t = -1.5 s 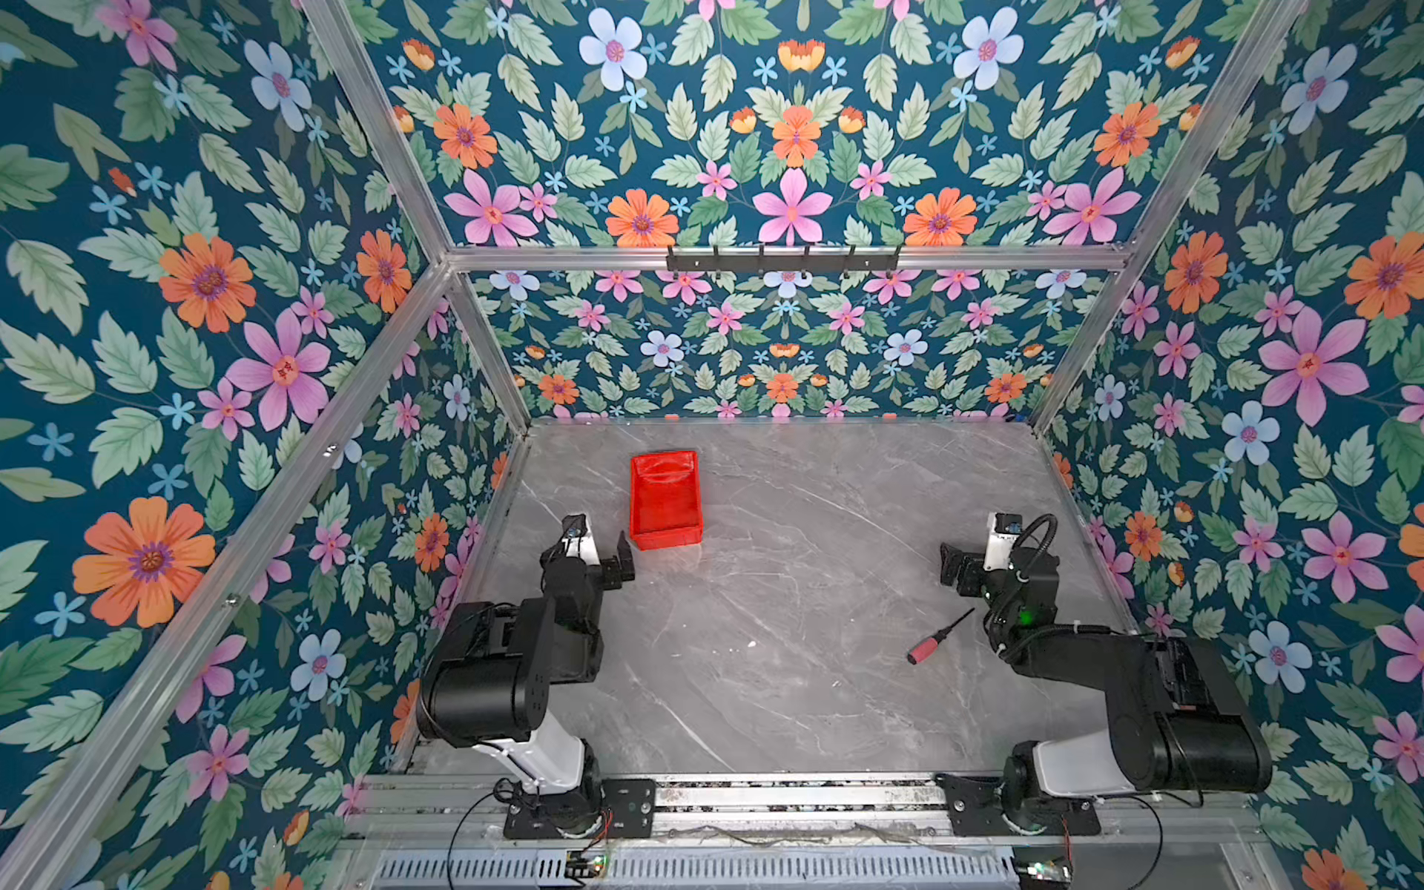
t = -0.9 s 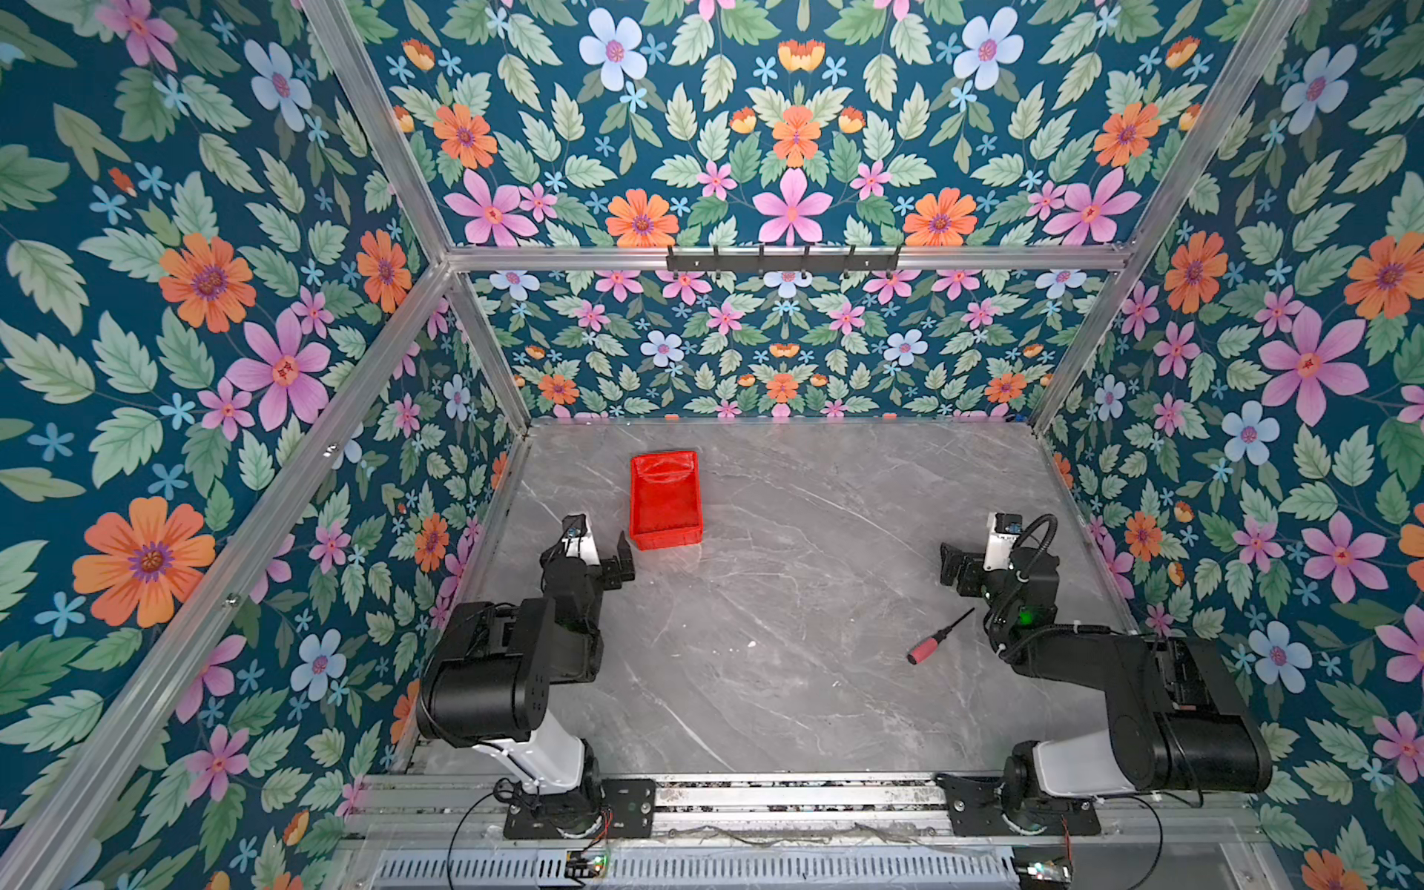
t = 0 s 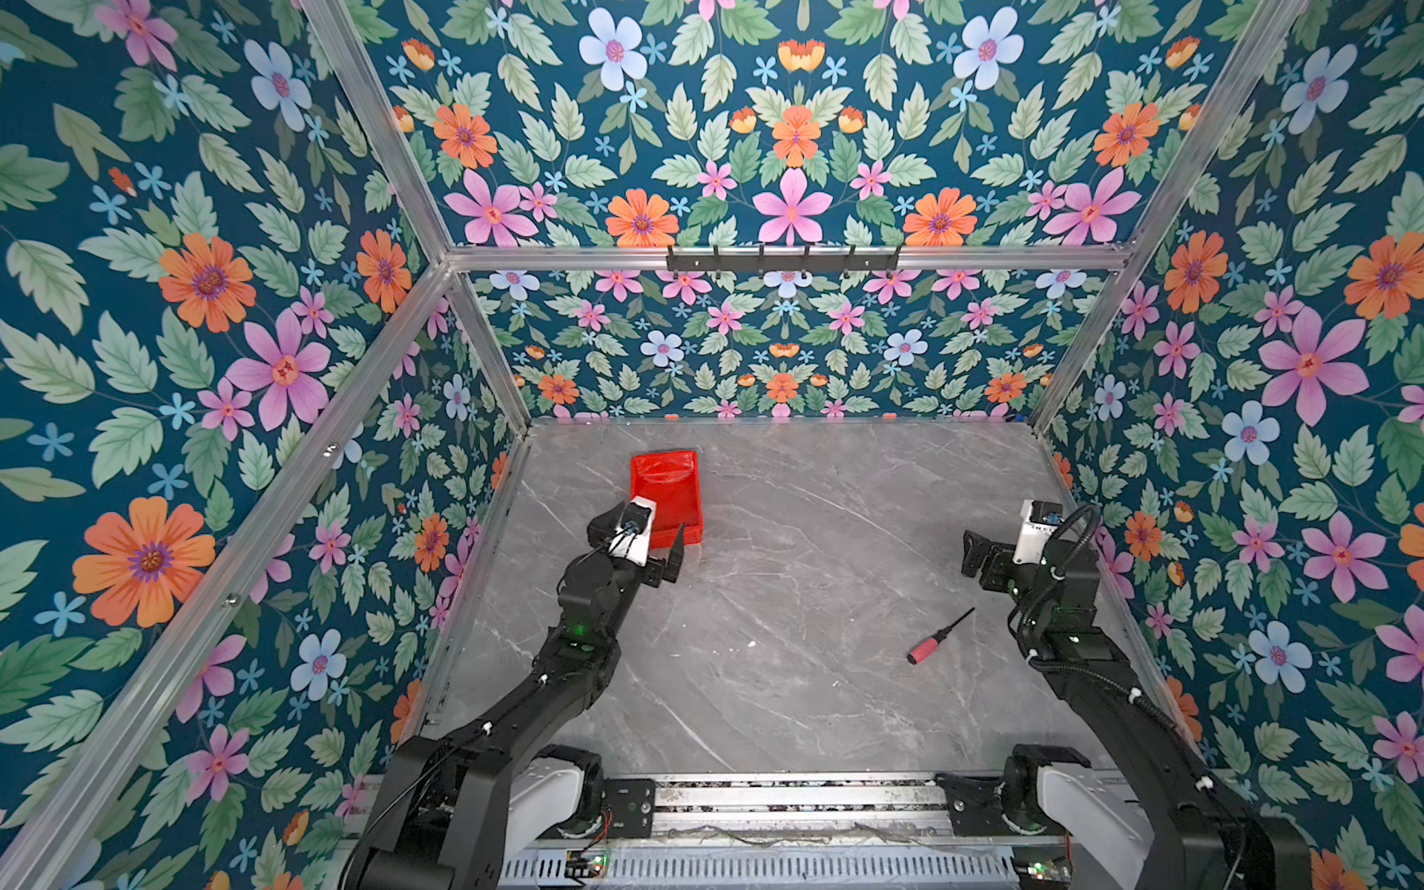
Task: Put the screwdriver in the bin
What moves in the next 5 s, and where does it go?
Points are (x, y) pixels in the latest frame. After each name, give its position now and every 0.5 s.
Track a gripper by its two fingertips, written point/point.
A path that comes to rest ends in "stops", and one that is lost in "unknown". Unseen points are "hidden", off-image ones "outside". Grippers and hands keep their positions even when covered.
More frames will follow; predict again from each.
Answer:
red-handled screwdriver: (937, 639) (937, 639) (937, 639) (937, 639) (937, 639) (937, 637) (937, 634) (939, 624) (937, 596) (921, 563) (894, 547)
left gripper: (605, 516)/(681, 530) (679, 541)/(736, 570) (752, 567)/(791, 611) (825, 592)/(846, 652) (825, 597)/(844, 659) (825, 600)/(843, 662) (825, 599)/(842, 662) (823, 595)/(846, 655) (825, 576)/(859, 625) (828, 547)/(870, 578) (854, 547)/(886, 574)
right gripper: (966, 532)/(1032, 525) (964, 557)/(1026, 552) (963, 582)/(1019, 578) (961, 607)/(1012, 605) (940, 613)/(983, 627) (930, 620)/(958, 638) (932, 625)/(948, 634) (934, 615)/(950, 623) (931, 586)/(945, 590) (917, 550)/(928, 545) (890, 536)/(899, 530)

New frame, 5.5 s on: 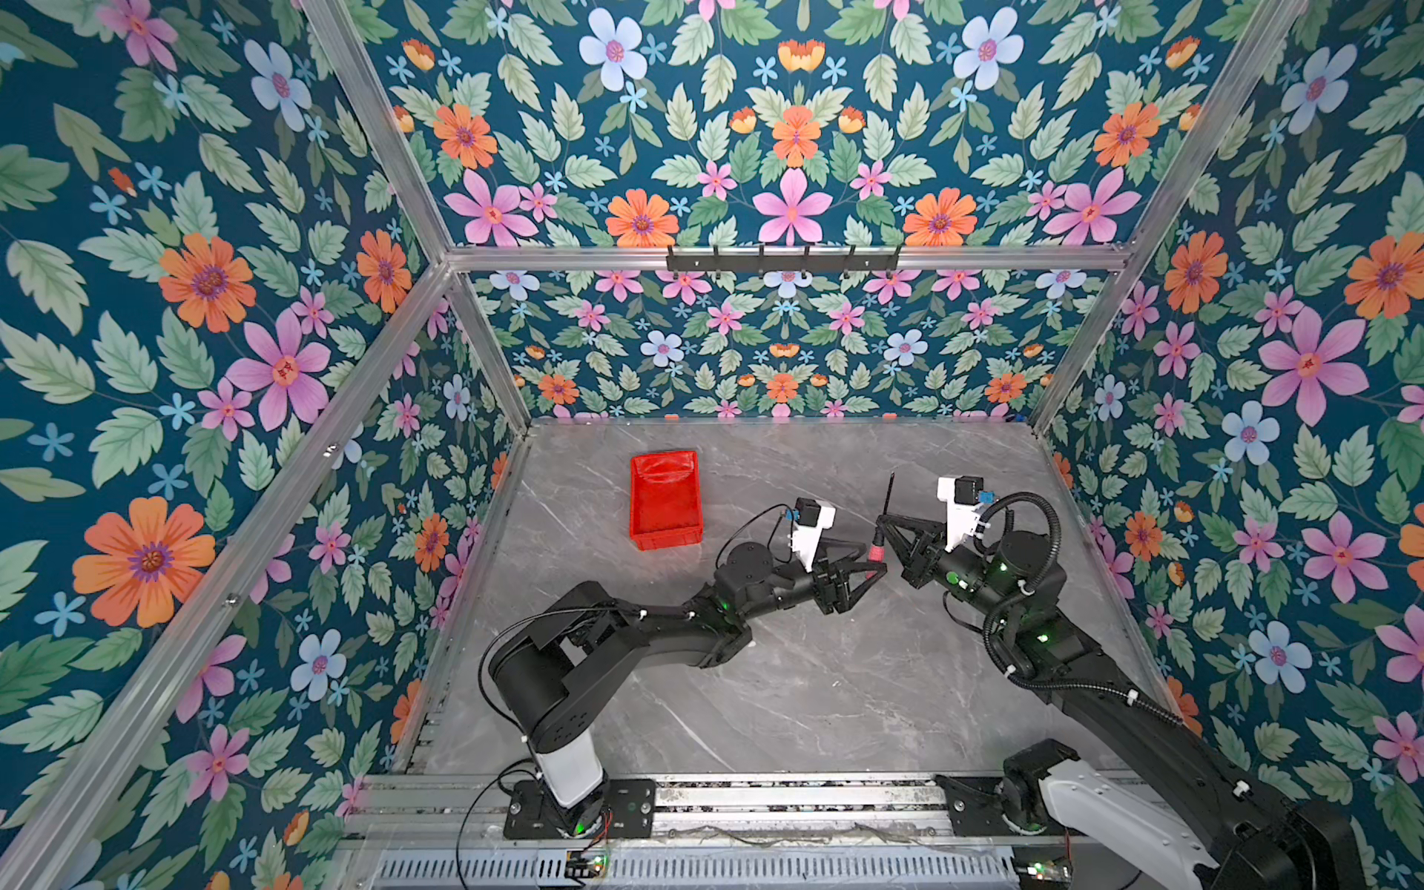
red-handled screwdriver: (881, 532) (880, 534) (849, 525) (776, 497) (692, 489) (652, 465) (650, 467) (657, 484) (664, 502) stops
left gripper: (868, 547)/(888, 570) (874, 553)/(886, 565) (845, 542)/(858, 551) (771, 513)/(788, 516) (688, 505)/(703, 507) (650, 481)/(665, 483) (643, 489)/(661, 492) (633, 477)/(669, 480) (623, 465)/(677, 467) (592, 494)/(663, 496) (576, 554)/(652, 552)
right gripper: (877, 525)/(886, 518) (877, 527)/(886, 519) (862, 535)/(878, 521) (824, 549)/(860, 521) (768, 554)/(810, 516) (734, 550)/(779, 512) (734, 554)/(779, 514) (746, 551)/(793, 513) (759, 548)/(807, 512) (843, 530)/(899, 510) (948, 550)/(1017, 545)

